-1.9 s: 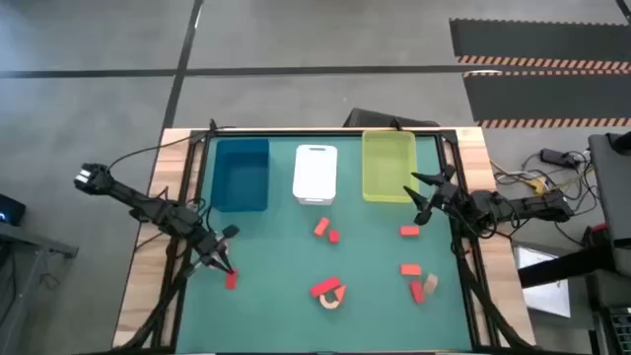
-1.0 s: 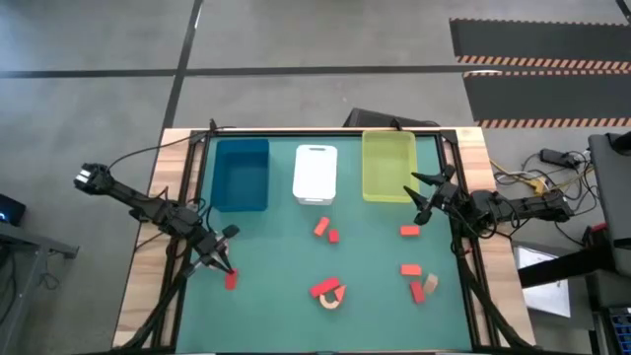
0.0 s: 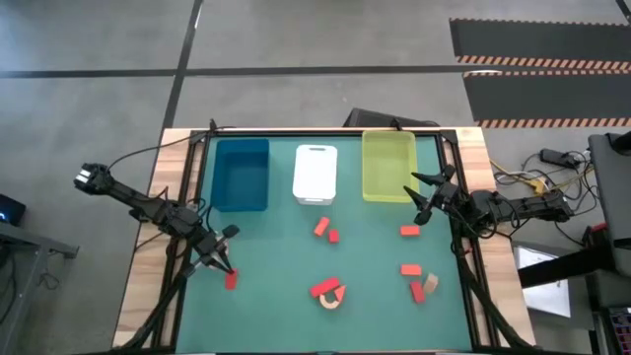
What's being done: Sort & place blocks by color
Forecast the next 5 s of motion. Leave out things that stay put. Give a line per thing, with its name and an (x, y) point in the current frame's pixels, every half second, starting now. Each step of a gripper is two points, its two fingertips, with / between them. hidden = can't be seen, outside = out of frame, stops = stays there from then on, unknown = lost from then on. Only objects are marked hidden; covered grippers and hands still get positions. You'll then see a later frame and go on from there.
robot's left gripper: (232, 275)/(232, 275) (232, 275)/(232, 275) (232, 275)/(232, 275) (232, 275)/(232, 275) (232, 275)/(232, 275) (232, 275)/(232, 275) (233, 274)/(233, 274) (229, 270)/(229, 270) (228, 269)/(228, 269) (215, 262)/(215, 262) (215, 262)/(215, 262)

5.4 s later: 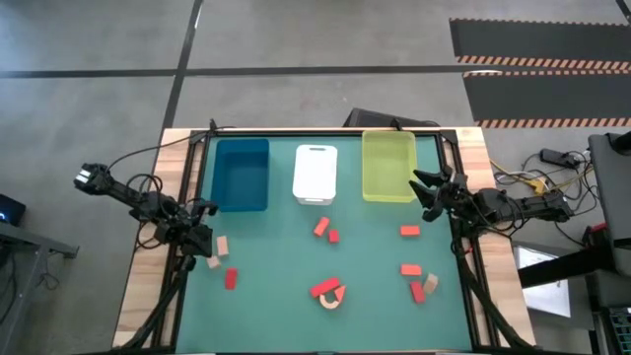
red rectangular block: (409, 231) (409, 231) (409, 231) (409, 231) (409, 231) (409, 231) hidden hidden hidden (342, 195) (322, 169)
robot's left gripper: (215, 258)/(215, 258) (231, 236)/(231, 236) (233, 234)/(233, 234) (233, 234)/(233, 234) (233, 234)/(233, 234) (233, 233)/(233, 233) (233, 233)/(233, 233) (233, 233)/(233, 233) (232, 232)/(232, 232) (222, 226)/(222, 226) (220, 212)/(220, 212)
robot's right gripper: (404, 185)/(408, 175) (397, 187)/(402, 175) (394, 197)/(396, 190) (411, 220)/(411, 218) (413, 229)/(414, 225) (412, 236)/(414, 225) (409, 237)/(409, 229) (406, 236)/(406, 230) (377, 233)/(378, 226) (333, 199)/(333, 192) (322, 175)/(323, 168)

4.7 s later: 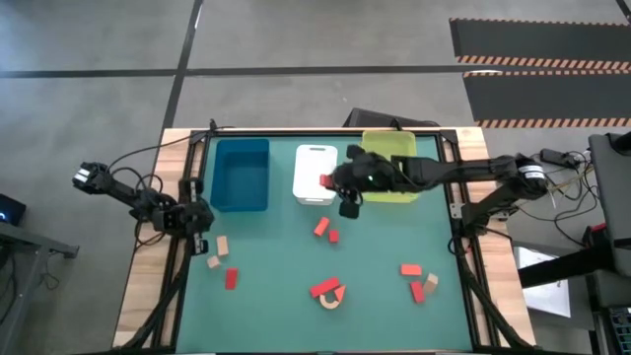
red rectangular block: (328, 180) (317, 162) hidden hidden hidden hidden hidden hidden (314, 177) stops
robot's left gripper: (219, 221)/(219, 221) (221, 207)/(221, 207) (221, 202)/(221, 202) (221, 202)/(221, 202) (220, 202)/(220, 202) (220, 202)/(220, 202) (220, 202)/(220, 202) (232, 192)/(232, 192) (250, 196)/(250, 196) (275, 236)/(275, 236) (245, 254)/(245, 254)
robot's right gripper: (327, 185)/(328, 178) (319, 167)/(321, 160) (314, 165)/(315, 159) (319, 174)/(320, 168) (319, 176)/(320, 170) (317, 176)/(318, 169) (317, 176)/(319, 167) (311, 200)/(312, 192) (315, 223)/(314, 216) (329, 219)/(328, 214) (332, 214)/(332, 209)

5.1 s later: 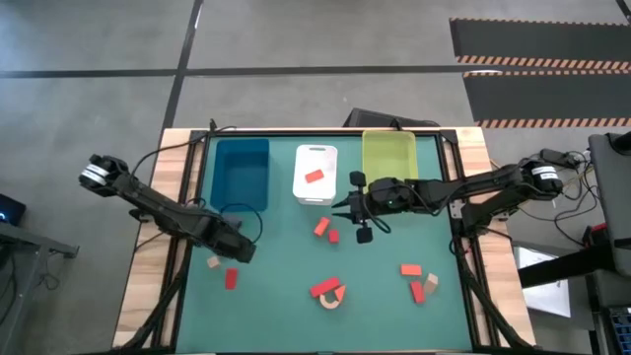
plain wooden block: hidden hidden (222, 246) (222, 246) (222, 246) hidden hidden (306, 230) (307, 226) (308, 222) (308, 219)
robot's left gripper: (234, 252)/(234, 252) (223, 252)/(225, 253) (219, 248)/(229, 251) (217, 246)/(227, 249) (217, 246)/(226, 249) (220, 243)/(226, 246) (258, 227)/(262, 233) (304, 227)/(305, 236) (304, 223)/(306, 233) (306, 216)/(308, 225) (307, 215)/(309, 224)
robot's right gripper: (332, 212)/(331, 207) (332, 201)/(332, 196) (334, 198)/(334, 194) (334, 198)/(334, 193) (334, 199)/(334, 194) (335, 199)/(335, 195) (329, 210)/(328, 206) (319, 224)/(319, 220) (318, 225)/(317, 215) (311, 224)/(310, 208) (307, 222)/(306, 212)

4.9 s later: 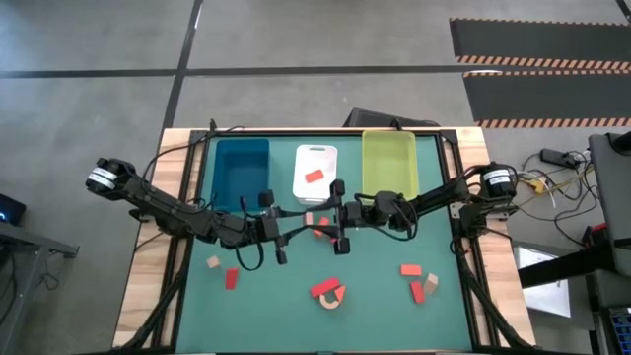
robot's left gripper: (307, 215)/(309, 224) (307, 214)/(309, 226) (305, 211)/(309, 228) (291, 202)/(297, 220) stops
robot's right gripper: (307, 223)/(306, 210) (306, 222)/(305, 213) (306, 222)/(305, 213) (315, 210)/(316, 202) (371, 167)/(374, 160) (386, 161)/(387, 155) (380, 155)/(381, 149) (375, 155)/(376, 149) (375, 157)/(376, 148) (374, 151)/(378, 142) (362, 163)/(364, 155)

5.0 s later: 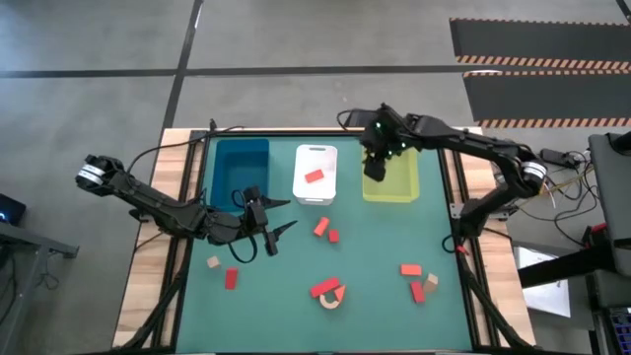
robot's right gripper: (362, 163)/(364, 155) (358, 206)/(359, 198) (365, 246)/(365, 238) (388, 269)/(388, 260) (407, 273)/(407, 265) (408, 276)/(409, 268) (407, 274)/(408, 266) (406, 272)/(407, 267) (406, 270)/(406, 270) (402, 266)/(402, 266) (398, 261)/(398, 261)

